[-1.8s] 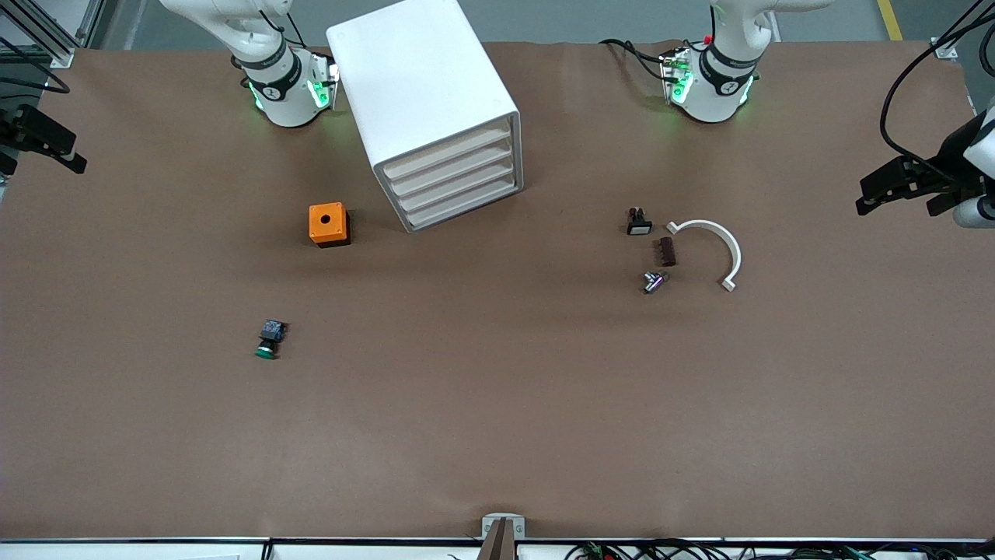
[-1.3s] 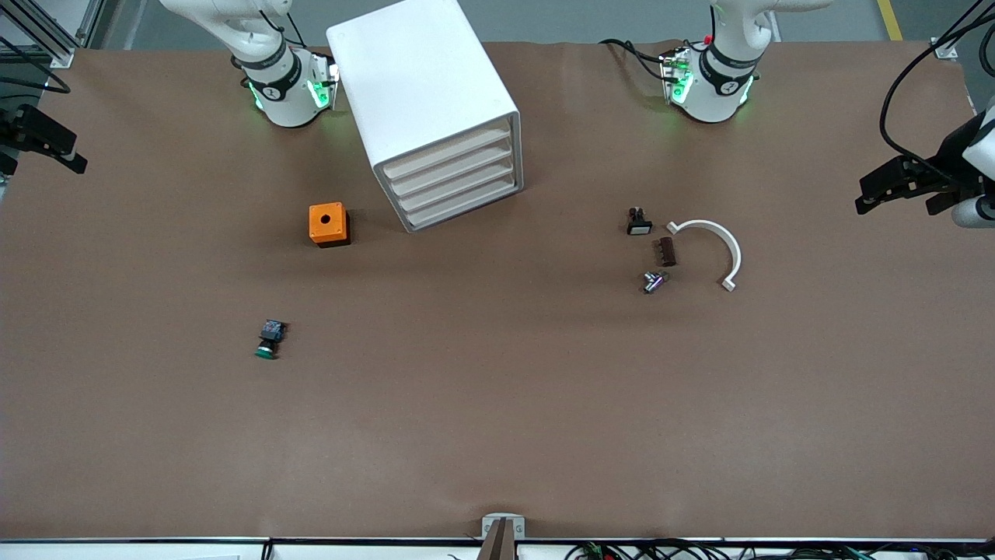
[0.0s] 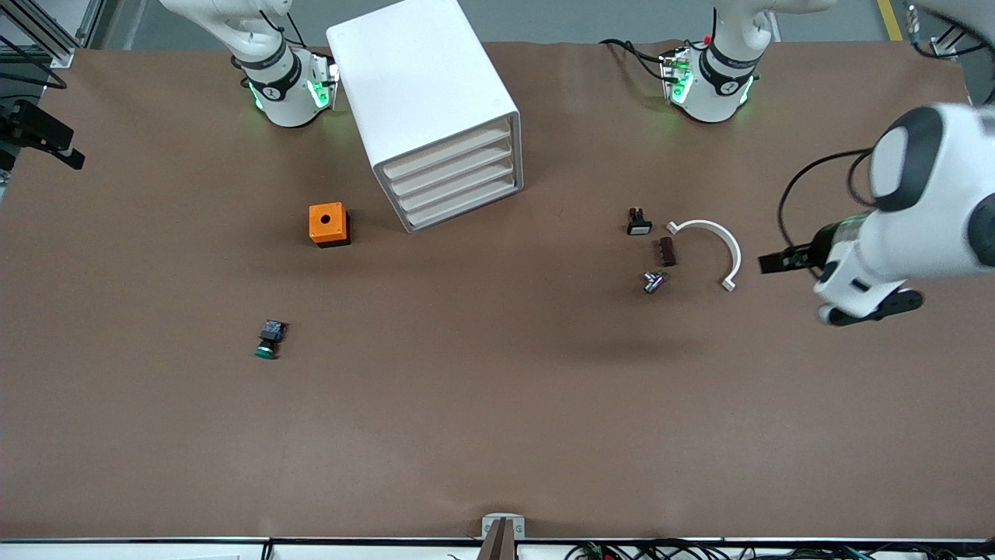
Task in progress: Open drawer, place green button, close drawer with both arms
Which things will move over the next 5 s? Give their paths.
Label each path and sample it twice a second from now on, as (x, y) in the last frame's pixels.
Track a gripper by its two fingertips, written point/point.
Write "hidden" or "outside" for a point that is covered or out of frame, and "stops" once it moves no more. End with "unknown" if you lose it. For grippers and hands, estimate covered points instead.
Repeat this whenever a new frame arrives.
robot's left gripper: (763, 264)/(814, 251) (697, 291)/(740, 267) (620, 278)/(651, 245) (566, 272)/(583, 231) (530, 259)/(536, 222) (508, 237)/(510, 205) (501, 217)/(501, 189) (493, 191)/(493, 169) (488, 178)/(488, 163) (485, 160)/(485, 153) (486, 161)/(486, 159)
robot's right gripper: (14, 165)/(80, 164) (14, 166)/(80, 165) (12, 170)/(78, 169) (16, 173)/(81, 172) (7, 172)/(74, 171) (7, 172)/(74, 171) (8, 174)/(75, 173) (9, 174)/(75, 174) (6, 174)/(73, 174) (11, 178)/(76, 178) (57, 246)/(113, 247)

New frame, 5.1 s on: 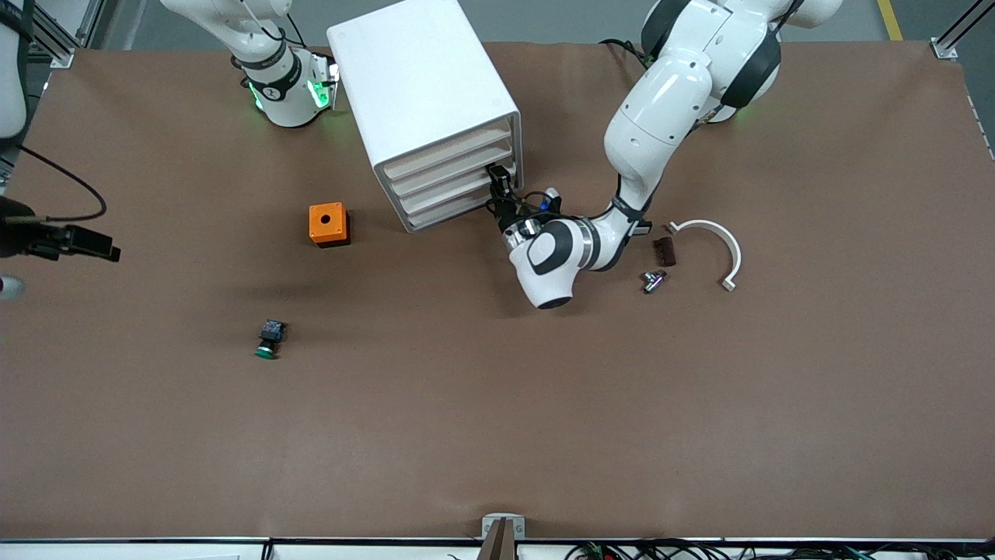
green push button: (271, 339) (271, 339) (271, 339) (271, 339) (271, 339) (271, 339) (273, 338) (296, 326) (368, 285) (427, 245) (465, 221)
white drawer: (440, 157) (452, 177) (466, 203) (472, 216) stops
robot's left gripper: (487, 163)/(487, 161) (501, 190)/(501, 188) (517, 217)/(517, 215) (528, 239)/(528, 235) (529, 249)/(530, 230) (526, 261)/(535, 230) (542, 278)/(558, 242) (552, 296)/(578, 262) (553, 329)/(582, 300) (543, 336)/(577, 311) (529, 332)/(565, 310)
robot's right gripper: (59, 254)/(116, 255) (126, 292)/(177, 296) (192, 312)/(235, 319) (234, 319)/(273, 327) (248, 326)/(285, 333) (252, 329)/(285, 337) (267, 332)/(283, 336) (287, 317)/(303, 324) (370, 273)/(385, 283) (432, 228)/(446, 241) (467, 203)/(481, 215)

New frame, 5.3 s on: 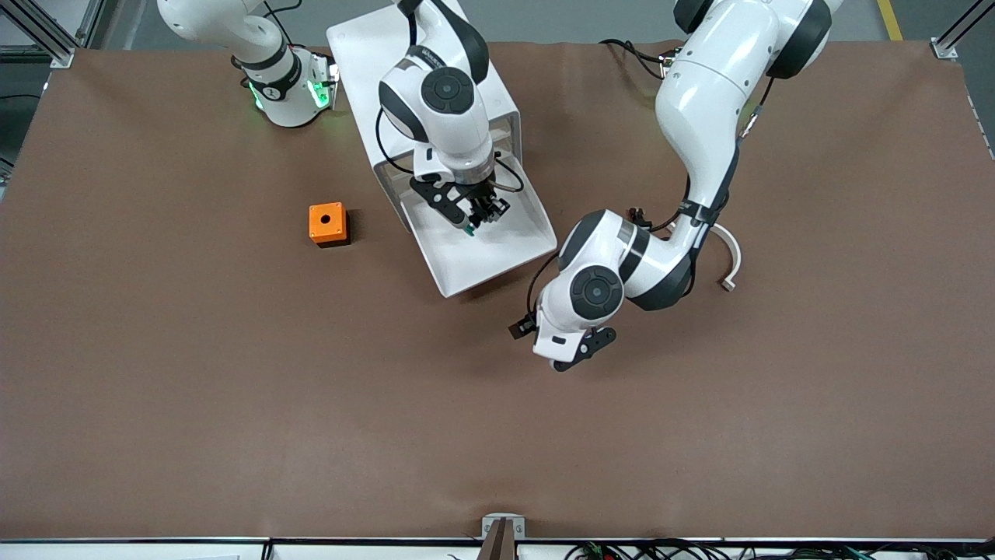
white drawer: (474, 221) (474, 221) (474, 221) (474, 221) (474, 221) (472, 218) (463, 201) (450, 177) (442, 161) stops
robot's left gripper: (521, 327)/(557, 305) (514, 321)/(551, 301) (506, 314)/(542, 294) (501, 310)/(538, 290) (495, 303)/(533, 285) (482, 286)/(520, 269) (471, 271)/(508, 255) (456, 247)/(492, 230) (446, 228)/(481, 209) (439, 215)/(473, 196) (437, 212)/(470, 192)
robot's right gripper: (477, 206)/(491, 217) (486, 216)/(500, 228) (493, 217)/(506, 228) (480, 209)/(506, 231) (437, 205)/(479, 227) (334, 233)/(387, 244) (176, 240)/(235, 240) (70, 233)/(130, 227) (20, 217)/(85, 212) (13, 181)/(80, 175) (11, 176)/(79, 169)

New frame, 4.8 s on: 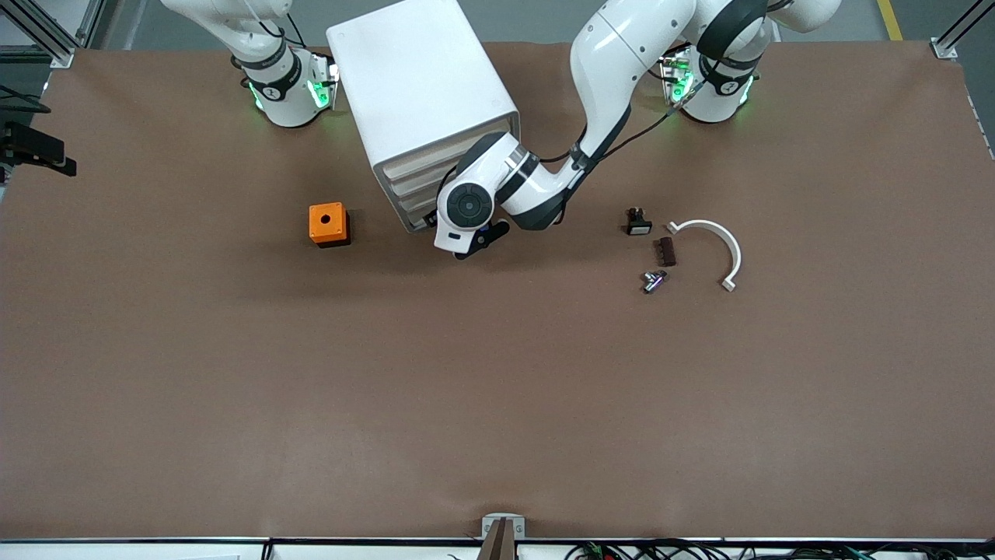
robot's left gripper: (437, 212)/(470, 192) (439, 225)/(472, 203) (495, 270)/(533, 245) (599, 255)/(648, 236) (701, 218)/(760, 208) (784, 201)/(844, 196) (806, 217)/(864, 212) (825, 239)/(883, 234) (864, 206)/(928, 200) (863, 188)/(928, 183) (862, 188)/(927, 183)
robot's right gripper: (5, 175)/(73, 169) (40, 174)/(109, 165) (29, 169)/(98, 162) (30, 169)/(98, 163) (33, 173)/(99, 167) (14, 170)/(79, 168) (17, 167)/(81, 169) stops

